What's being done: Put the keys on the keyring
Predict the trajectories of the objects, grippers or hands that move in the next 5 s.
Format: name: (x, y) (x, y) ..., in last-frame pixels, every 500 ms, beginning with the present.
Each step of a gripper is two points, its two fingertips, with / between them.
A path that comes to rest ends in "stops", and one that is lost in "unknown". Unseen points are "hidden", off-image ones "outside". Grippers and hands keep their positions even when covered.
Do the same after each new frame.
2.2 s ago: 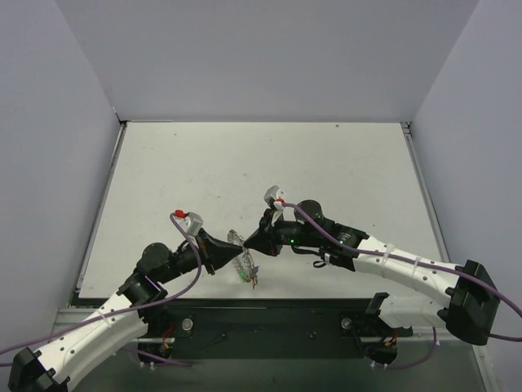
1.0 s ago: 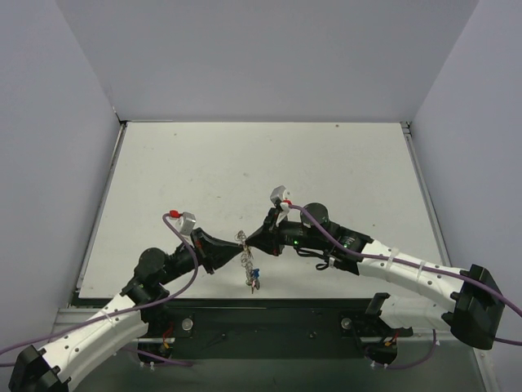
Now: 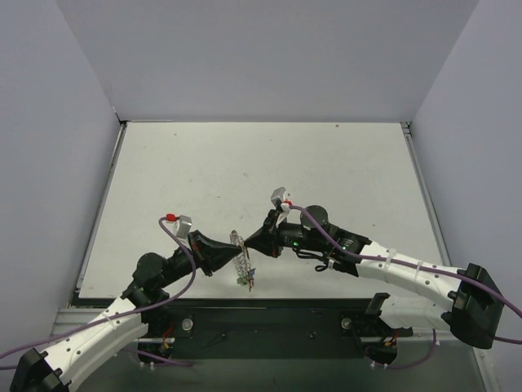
small key with black tag: (246, 251) (245, 253) (244, 255) (246, 259) (247, 264) (252, 276) (257, 275) (257, 258) (249, 250) (244, 247) (240, 246)
robot's right gripper: (247, 241)/(247, 241) (246, 245)/(246, 245) (245, 245)/(245, 245) (247, 250)/(247, 250) (247, 255)/(247, 255) (257, 280)/(257, 280) (262, 273)/(262, 273) (258, 245)/(258, 245) (249, 239)/(249, 239) (243, 240)/(243, 240) (239, 241)/(239, 241)

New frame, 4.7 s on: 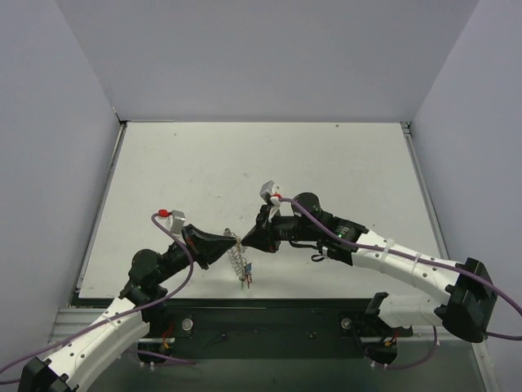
small key with black tag: (242, 247) (240, 243) (241, 235) (238, 239) (235, 241) (234, 241) (234, 241) (234, 241) stops
robot's right gripper: (243, 241)/(243, 241) (239, 242)/(239, 242) (240, 227)/(240, 227) (238, 232)/(238, 232) (234, 233)/(234, 233) (235, 232)/(235, 232) (236, 233)/(236, 233) (236, 234)/(236, 234) stops

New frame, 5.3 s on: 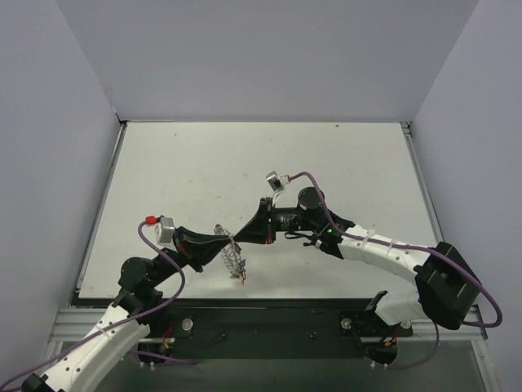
large metal keyring with coloured keys: (229, 251) (230, 252) (231, 254) (228, 253) (228, 255) (225, 252) (226, 251) (236, 256) (238, 258) (240, 261) (241, 263)
small key with black tag: (237, 245) (236, 246) (236, 247) (236, 248) (234, 253) (236, 262) (243, 261) hidden hidden hidden hidden
robot's left gripper: (229, 237)/(229, 237) (228, 238)/(228, 238) (228, 239)/(228, 239) (227, 240)/(227, 240) (227, 240)/(227, 240) (219, 236)/(219, 236) (222, 236)/(222, 236) (232, 240)/(232, 240) (239, 242)/(239, 242) stops
robot's right gripper: (236, 239)/(236, 239) (236, 240)/(236, 240) (236, 242)/(236, 242) (236, 242)/(236, 242) (234, 244)/(234, 244) (234, 263)/(234, 263) (253, 245)/(253, 245) (260, 239)/(276, 229) (257, 237)/(259, 223) (253, 258)/(249, 242) (249, 258)/(247, 247)

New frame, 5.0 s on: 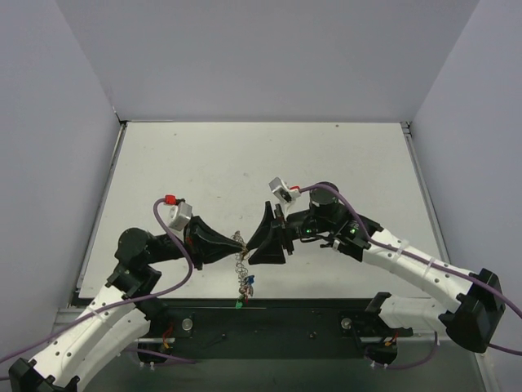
robot's left gripper: (241, 246)/(241, 246) (240, 244)/(240, 244) (240, 244)/(240, 244) (240, 244)/(240, 244) (241, 243)/(241, 243) (241, 244)/(241, 244) (240, 242)/(240, 242) (238, 241)/(238, 241) (229, 223)/(238, 245) (245, 238)/(244, 252) (246, 240)/(246, 251)
robot's right gripper: (249, 259)/(247, 248) (250, 249)/(251, 236) (251, 251)/(252, 239) (251, 250)/(251, 241) (247, 254)/(247, 247) (247, 251)/(247, 243) (245, 253)/(245, 250) (245, 250)/(245, 250) (249, 249)/(249, 249) stops

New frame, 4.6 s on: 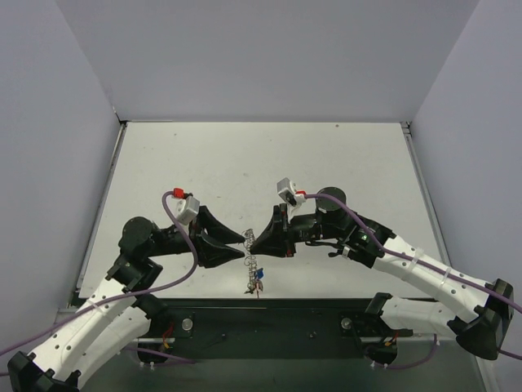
large metal keyring with coloured keys: (251, 261) (252, 259) (257, 260) (254, 257) (251, 253) (247, 260) (244, 268) (240, 274) (233, 270) (235, 254) (235, 254)
robot's left gripper: (244, 238)/(244, 253) (247, 240)/(247, 251) (252, 244)/(252, 248) (251, 245)/(251, 245) (247, 241)/(247, 241) (245, 243)/(245, 243) (240, 253)/(240, 253) (229, 260)/(229, 260) (222, 253)/(222, 253) (231, 236)/(231, 236) (234, 233)/(234, 233)
robot's right gripper: (250, 249)/(250, 249) (251, 248)/(251, 248) (252, 248)/(252, 248) (252, 249)/(252, 247) (262, 252)/(263, 221) (264, 237)/(272, 212) (267, 237)/(274, 213) (272, 236)/(280, 211) (272, 238)/(280, 211) (271, 242)/(275, 210) (256, 241)/(259, 216)

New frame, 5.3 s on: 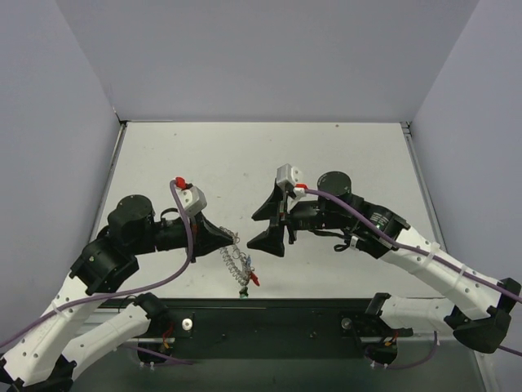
large metal keyring with coloured keys: (235, 257) (239, 263) (239, 261) (239, 271) (239, 279) (236, 295) (234, 303) stops
robot's left gripper: (233, 239)/(233, 239) (237, 246)/(237, 246) (240, 248)/(240, 248) (239, 245)/(239, 245) (241, 239)/(241, 239) (225, 239)/(237, 249) (207, 248)/(228, 248) (214, 269)/(229, 269) (214, 271)/(227, 271) (225, 273)/(232, 274) (224, 275)/(231, 276)
robot's right gripper: (247, 241)/(250, 218) (242, 249)/(242, 228) (238, 250)/(238, 242) (239, 253)/(238, 246) (238, 249)/(238, 249) (245, 269)/(246, 249) (240, 283)/(250, 264) (256, 268)/(273, 256) (263, 260)/(280, 250) stops

